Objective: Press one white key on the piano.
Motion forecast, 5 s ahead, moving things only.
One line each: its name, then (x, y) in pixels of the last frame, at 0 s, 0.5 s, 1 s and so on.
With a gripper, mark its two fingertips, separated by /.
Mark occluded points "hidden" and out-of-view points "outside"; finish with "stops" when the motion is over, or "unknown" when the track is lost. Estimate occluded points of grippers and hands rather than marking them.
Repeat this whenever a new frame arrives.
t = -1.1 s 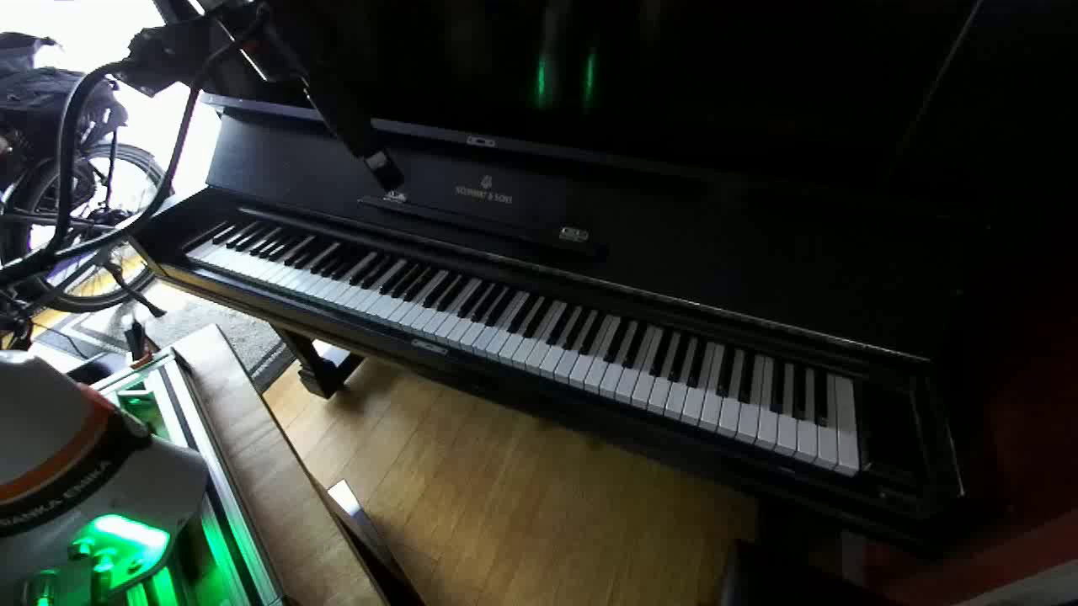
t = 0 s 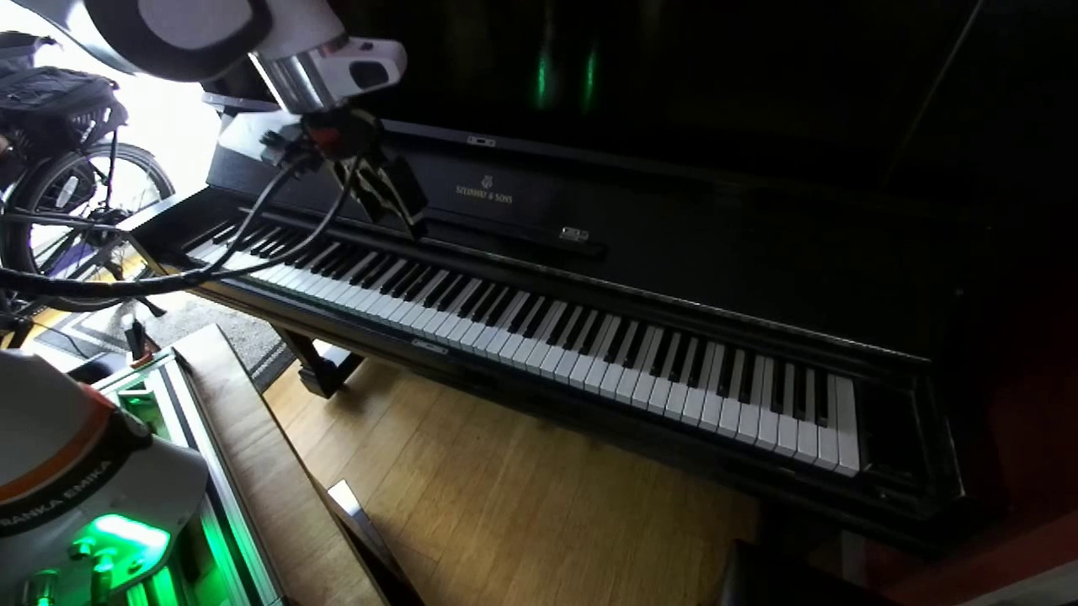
gripper: (421, 236)/(382, 222) (422, 292)/(375, 278) (423, 292)/(374, 278) (447, 306)/(394, 293) (459, 321)/(434, 315) (463, 324)/(462, 324) (467, 328)/(467, 327) (470, 332)/(470, 332) (469, 334)/(469, 333) (469, 337)/(468, 337) (469, 342)/(468, 342)

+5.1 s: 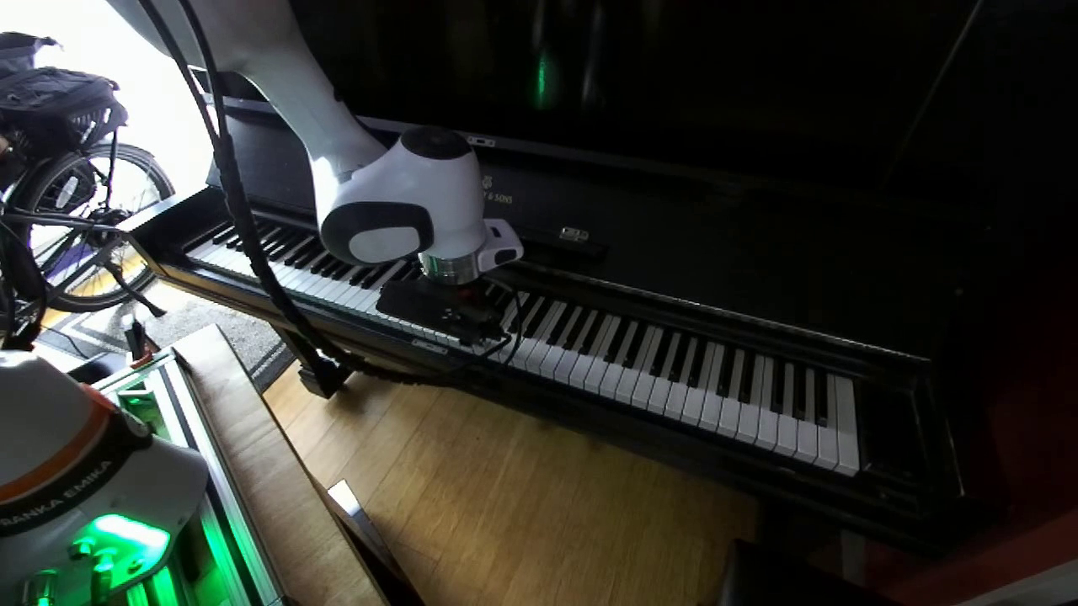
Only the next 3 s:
gripper: (469, 343)/(468, 343) (469, 343)/(468, 343) (473, 336)/(472, 336) (484, 318)/(475, 316) (497, 306)/(458, 300) (502, 295)/(450, 288) (493, 283)/(442, 276)

